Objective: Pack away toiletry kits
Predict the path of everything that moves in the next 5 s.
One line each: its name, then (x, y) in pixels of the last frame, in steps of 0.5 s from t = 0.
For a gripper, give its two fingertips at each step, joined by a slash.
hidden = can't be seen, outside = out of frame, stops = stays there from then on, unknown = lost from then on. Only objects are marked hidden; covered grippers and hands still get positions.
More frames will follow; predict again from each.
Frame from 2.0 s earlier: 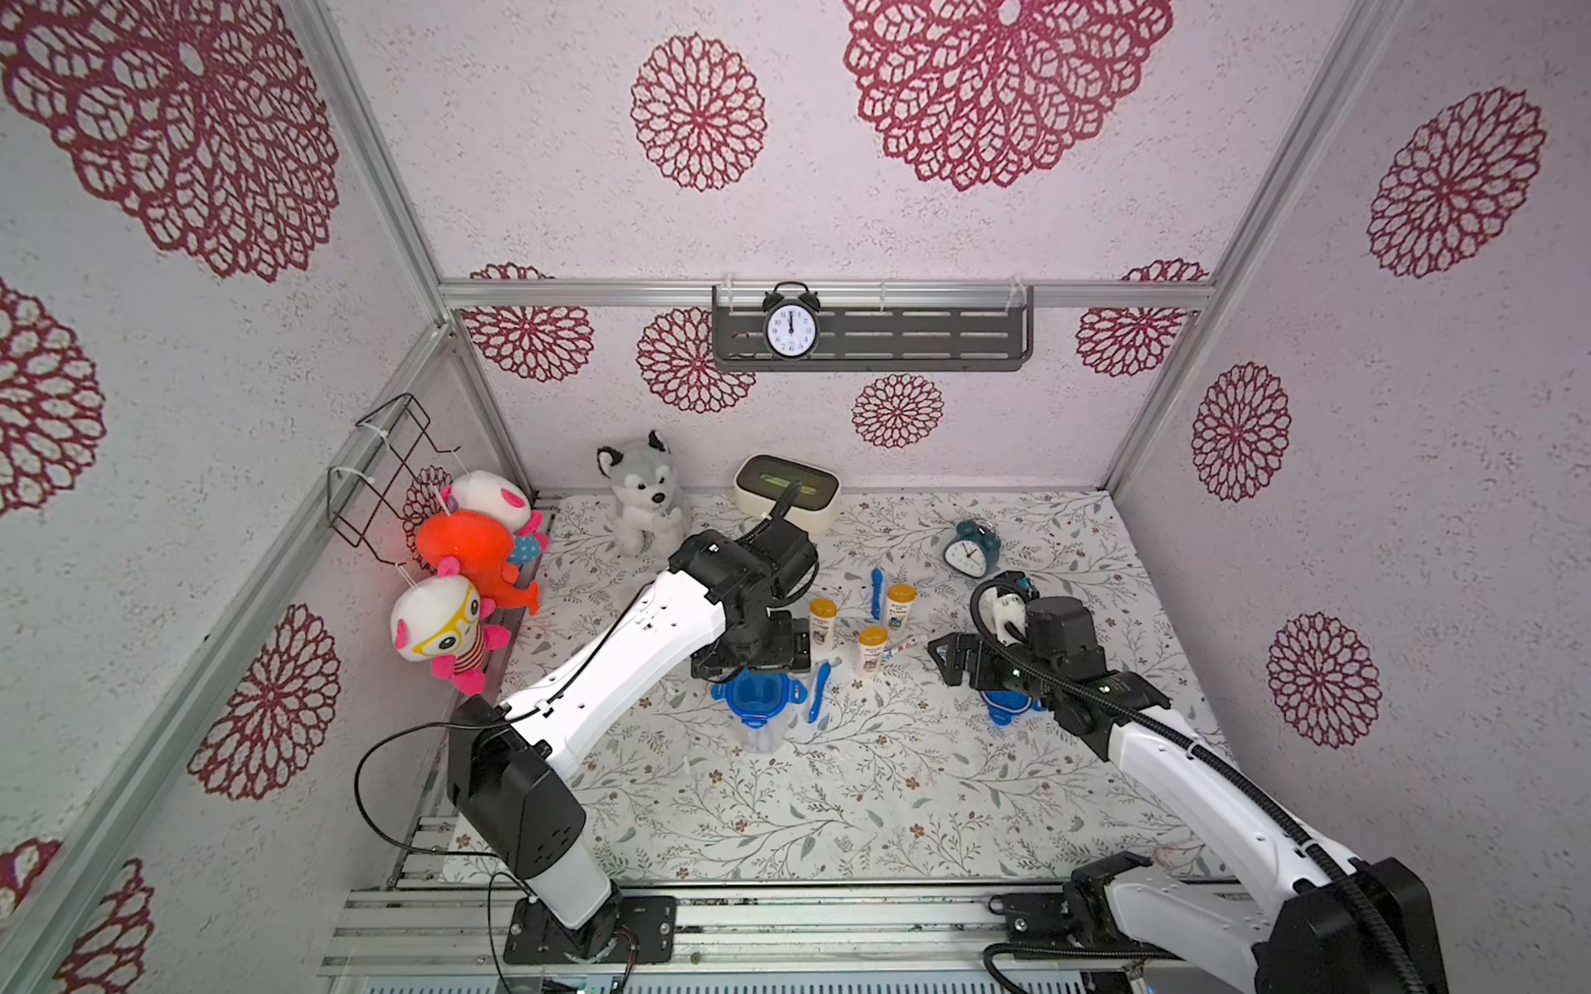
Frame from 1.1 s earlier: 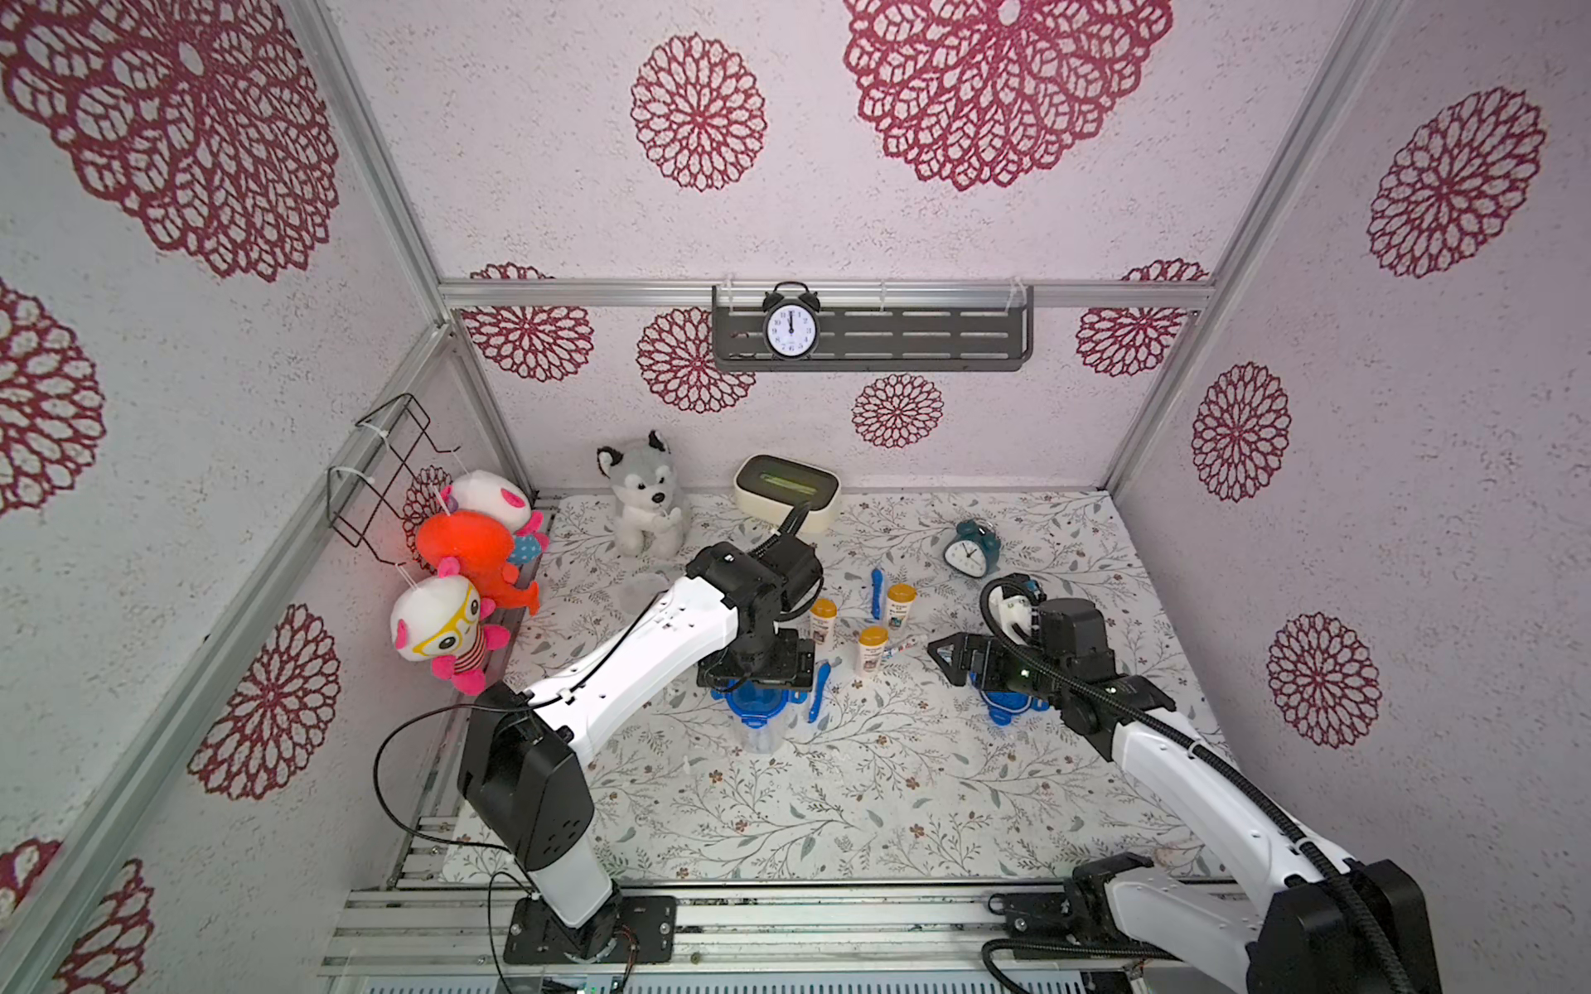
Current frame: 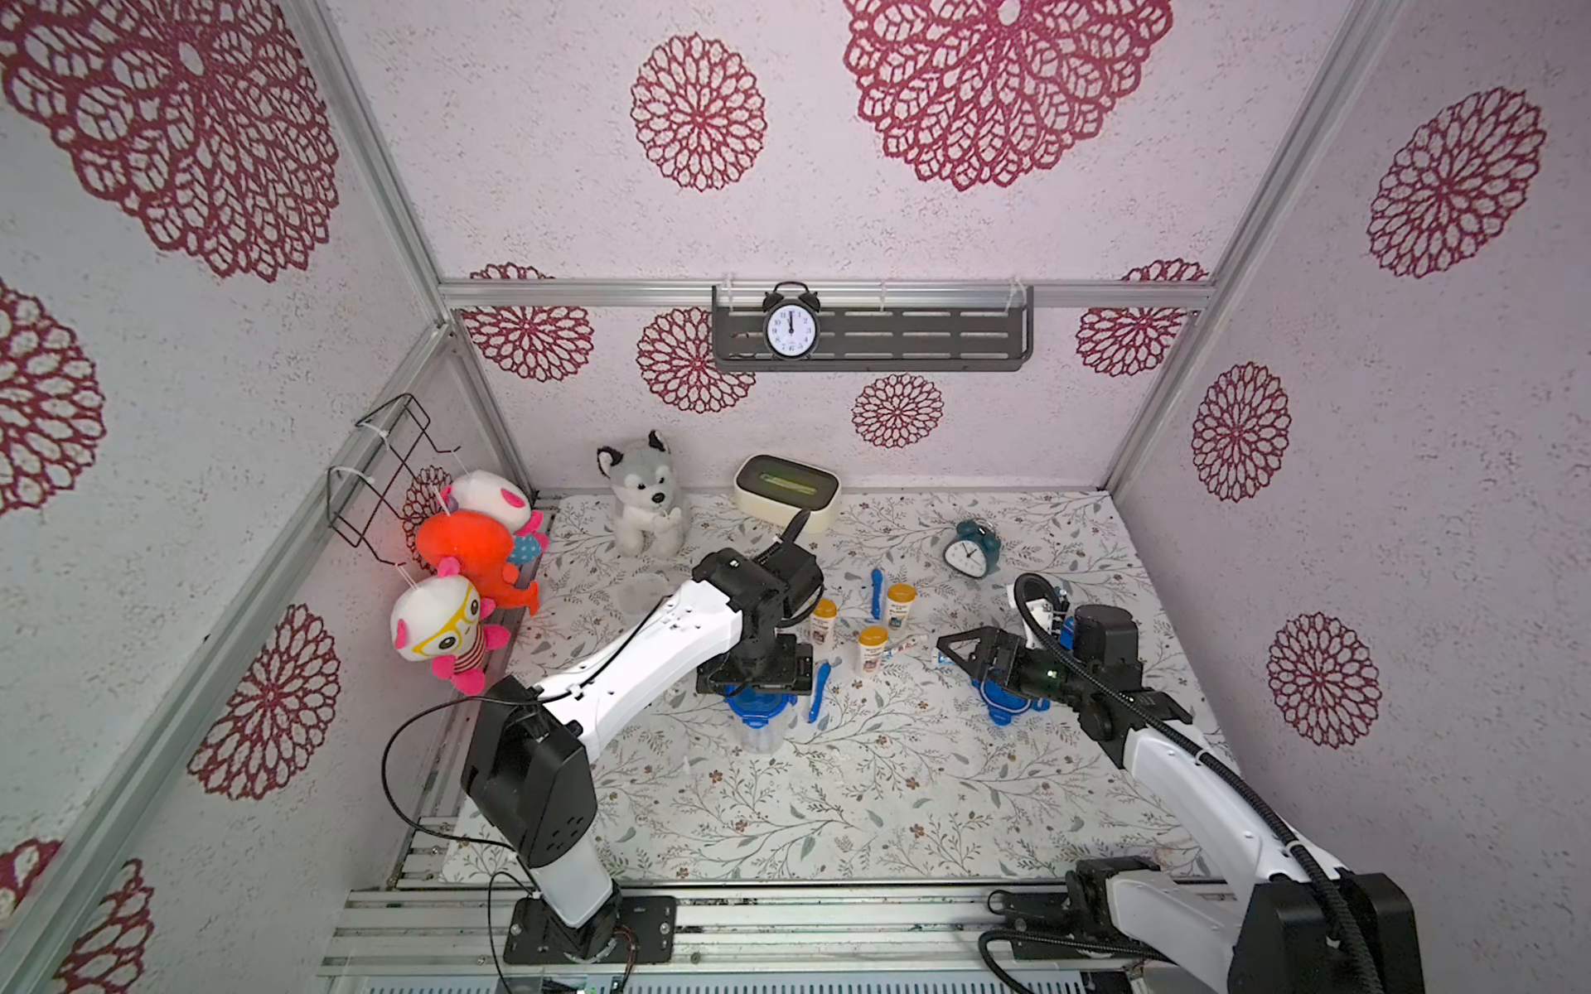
clear container with blue lid: (758, 708) (758, 708) (758, 708) (725, 712) (641, 721) (572, 718) stops
robot's left gripper: (726, 692)/(796, 693) (725, 694)/(791, 696) (728, 689)/(796, 693) (716, 694)/(781, 699) (607, 708)/(676, 697) (533, 716)/(600, 695) (529, 705)/(600, 685) (511, 679)/(586, 657) (583, 606)/(643, 591) (586, 594)/(624, 583) (611, 599)/(627, 595)
robot's right gripper: (939, 643)/(968, 658) (941, 641)/(968, 657) (941, 642)/(969, 658) (943, 643)/(971, 659) (945, 642)/(974, 659) (946, 643)/(975, 659) (947, 643)/(977, 658) (948, 643)/(978, 659) (948, 624)/(979, 632) (930, 616)/(964, 624) (927, 613)/(962, 623)

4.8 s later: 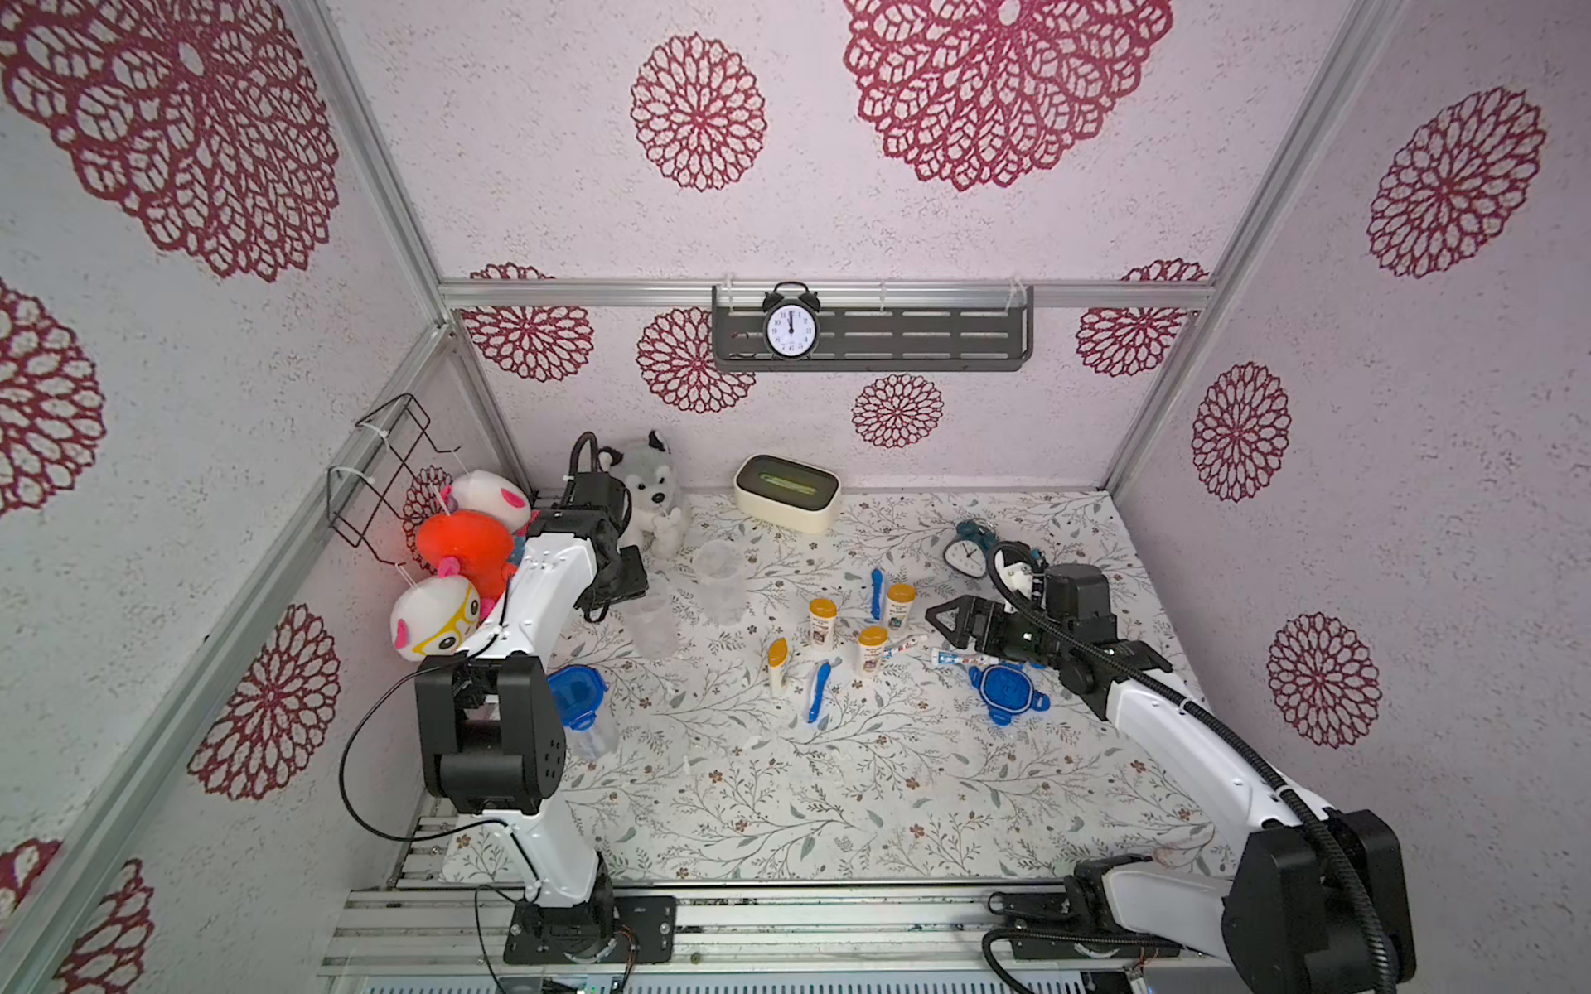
clear lidless container: (646, 614) (656, 611) (698, 642) (718, 693) (723, 703) stops
white bottle with orange cap: (870, 649) (870, 649) (870, 649) (870, 649) (870, 649) (870, 649) (868, 649) (806, 637) (743, 641) (731, 669) (725, 699)
robot's left gripper: (603, 598)/(631, 591) (623, 594)/(631, 592) (660, 617)/(669, 616) (689, 678)/(698, 679) (671, 672)/(717, 677) (651, 639)/(698, 635) (656, 638)/(704, 635) (634, 657)/(681, 650) stops
robot's right gripper: (927, 615)/(962, 625) (927, 612)/(962, 621) (928, 609)/(964, 617) (909, 611)/(946, 606) (904, 618)/(928, 599) (876, 644)/(887, 618) (867, 646)/(871, 633) (838, 597)/(843, 582) (742, 628)/(747, 614) (722, 651)/(729, 638) (720, 690)/(727, 673)

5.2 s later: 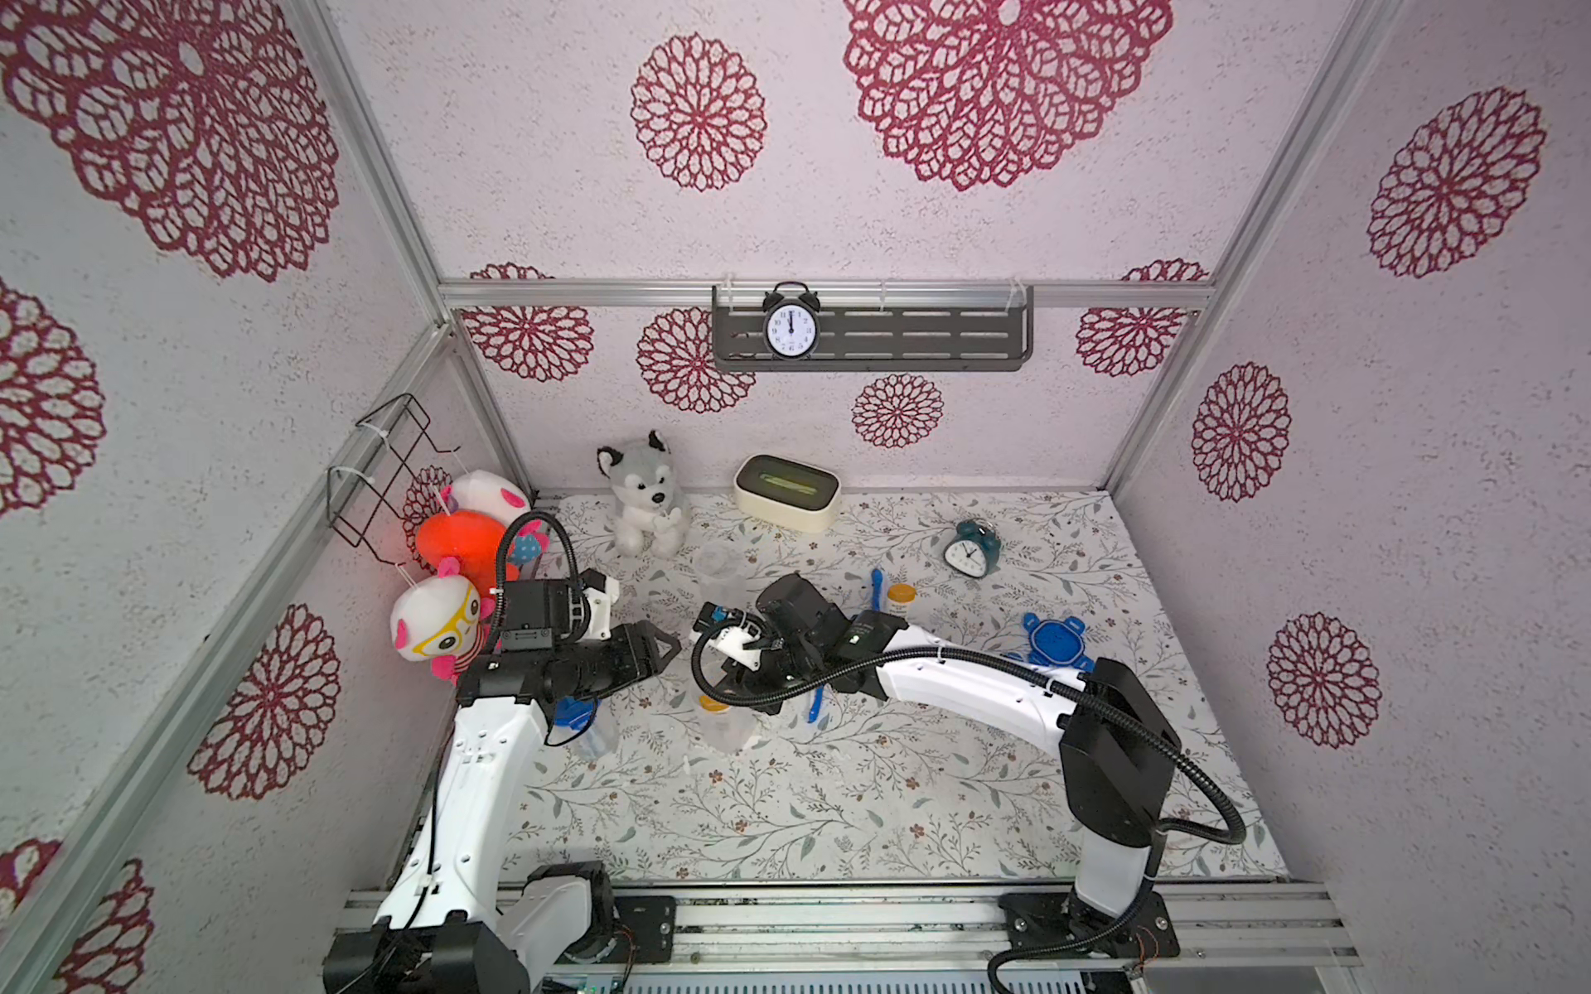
white bottle with orange cap: (897, 604) hidden (897, 604) (896, 604) (894, 603) (860, 614) (780, 646) (739, 653) (728, 660) (727, 682) (724, 689)
robot's right gripper: (715, 693)/(725, 670) (769, 640)/(786, 609) (917, 603)/(939, 571) (906, 597)/(916, 569) (897, 602)/(901, 588) (892, 572)/(899, 562) (772, 630)/(775, 617) (747, 636)/(752, 623) (733, 645)/(738, 632) (725, 667)/(730, 651) (739, 665)/(751, 637)

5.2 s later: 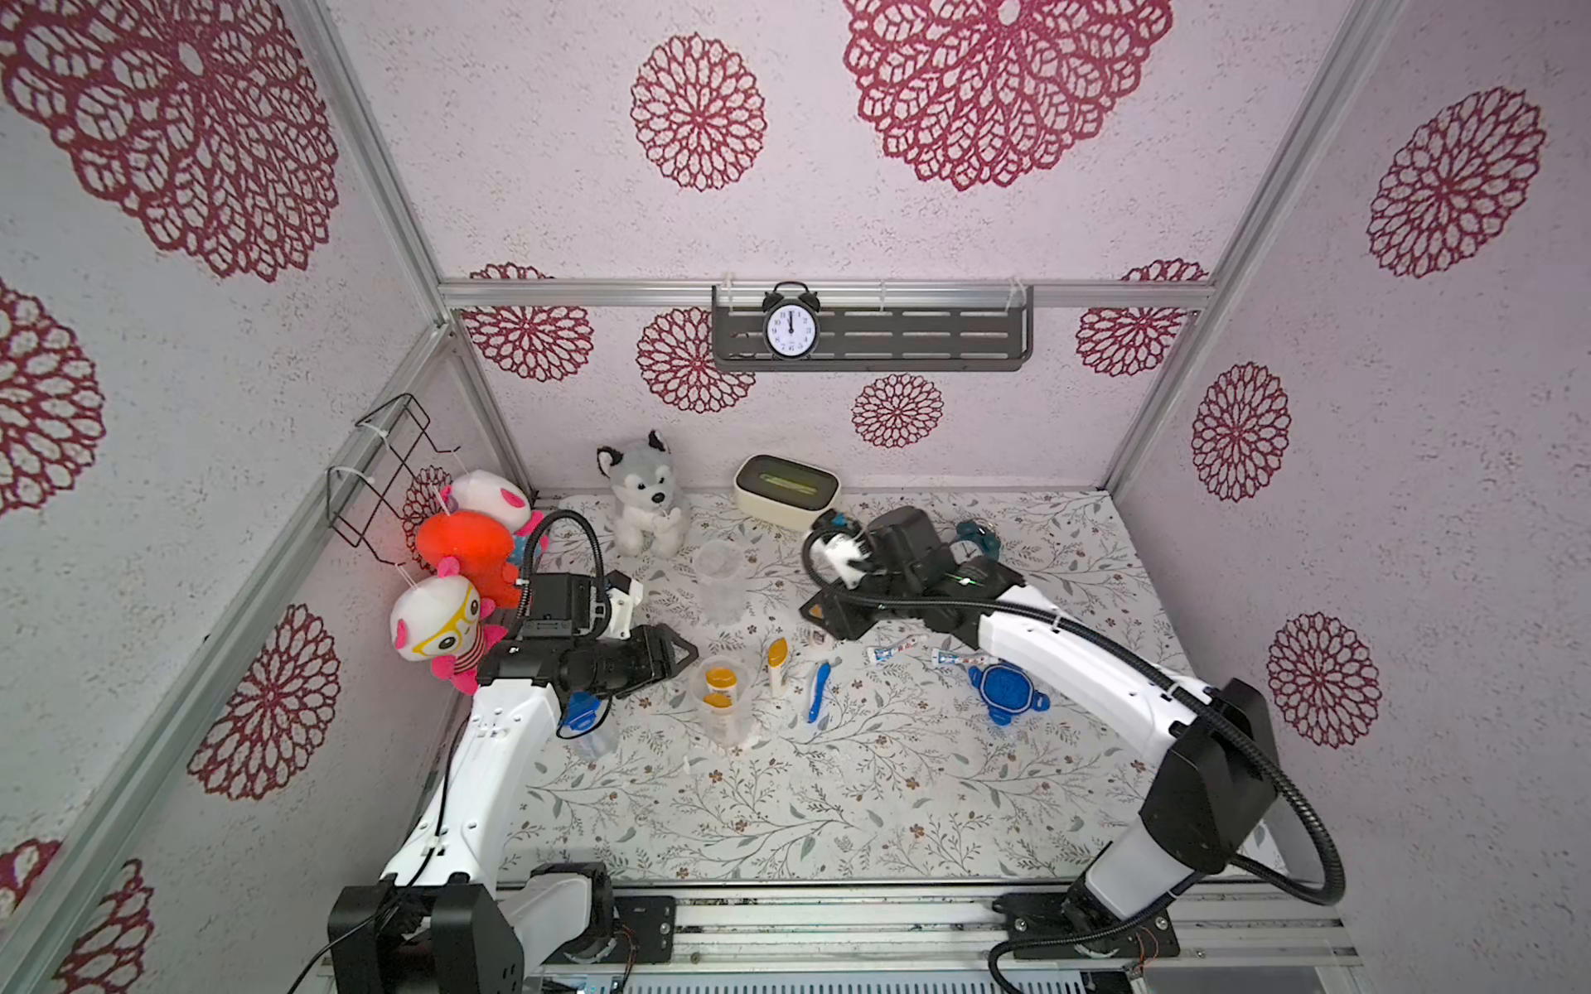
blue travel toothbrush: hidden hidden (875, 594) (875, 594) (875, 594) (875, 596) (872, 588) (850, 554) (758, 628) (726, 659) (723, 664)
robot's right gripper: (804, 612)/(826, 596) (880, 581)/(906, 586) (879, 570)/(898, 575) (879, 576)/(890, 579) (874, 578)/(896, 582) (876, 582)/(893, 583) (879, 582)/(891, 582) (841, 538)/(854, 533) (747, 615)/(752, 601) (713, 650)/(717, 634) (710, 655)/(714, 639)

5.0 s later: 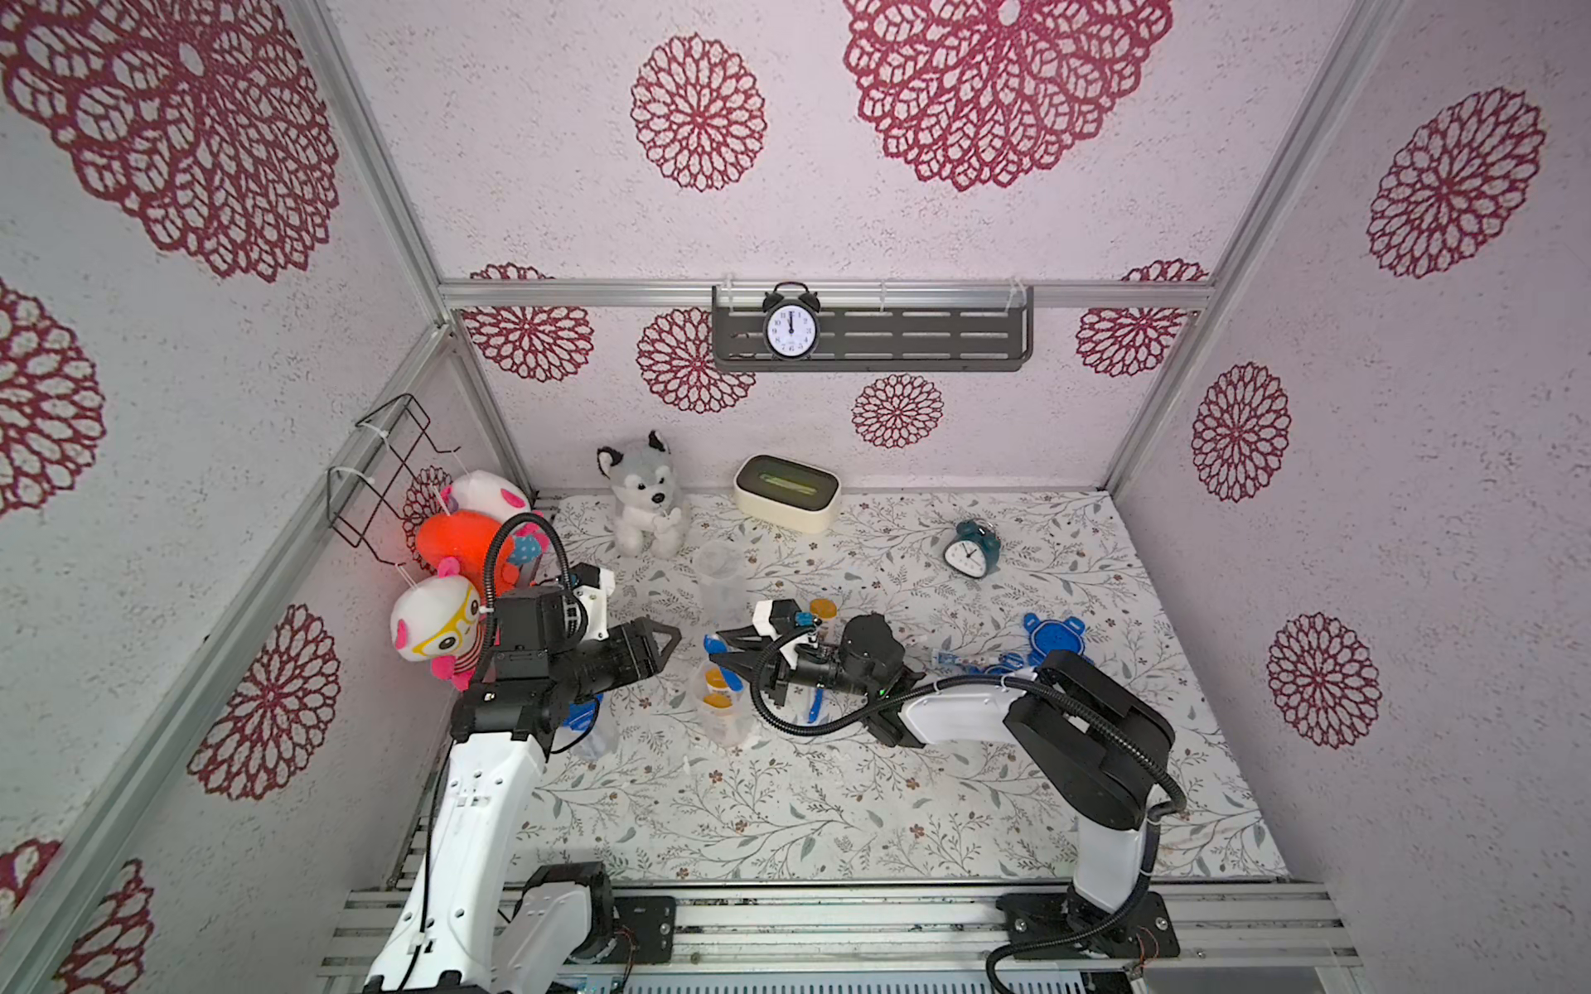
small white toothpaste tube: hidden hidden hidden (897, 654) (897, 654) (897, 653) (897, 651) (899, 650) (904, 646) (896, 615) (788, 620)
robot's right gripper: (710, 655)/(714, 639) (709, 664)/(715, 642) (762, 619)/(778, 602) (894, 605)/(919, 607) (906, 639)/(930, 645) (900, 635)/(924, 644) (892, 619)/(909, 625) (894, 619)/(906, 622) (897, 617)/(903, 619) (900, 593)/(905, 593) (761, 569)/(764, 565)

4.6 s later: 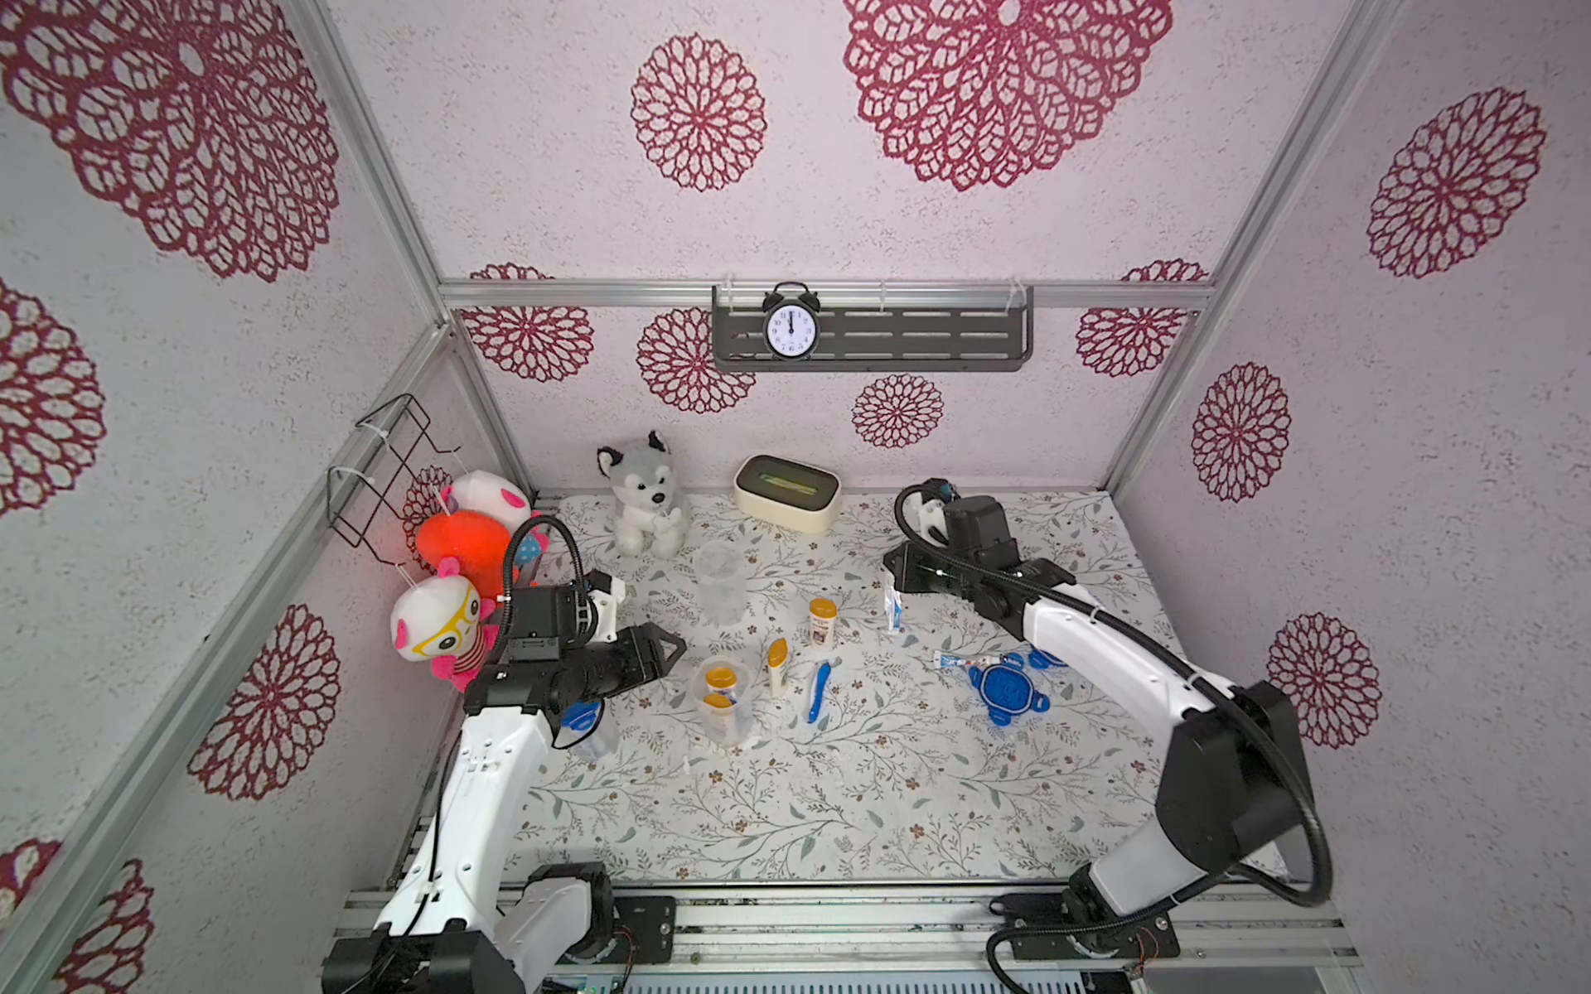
small white toothpaste tube: (892, 604) (751, 626) (742, 651) (733, 676) (739, 702) stops
blue clip lid: (1004, 691) (1004, 691) (1004, 691) (1004, 691) (1004, 691) (1004, 691) (1004, 691) (1004, 691) (1004, 691) (966, 694) (932, 703)
robot's left gripper: (653, 659)/(684, 646) (650, 660)/(681, 647) (650, 659)/(681, 646) (659, 658)/(688, 647) (658, 659)/(687, 648) (655, 648)/(690, 637) (680, 635)/(720, 630) (718, 607)/(758, 607) (753, 610)/(794, 611) (812, 610)/(855, 613) (832, 629)/(874, 633)
robot's right gripper: (883, 560)/(889, 560) (735, 586)/(738, 581) (717, 622)/(719, 617) (716, 639)/(718, 634) (717, 664)/(725, 643) (824, 567)/(846, 557) (982, 608)/(1011, 615) (1044, 677)/(1073, 697) (1021, 683)/(1053, 701) (958, 674)/(991, 681) (927, 681)/(953, 684)

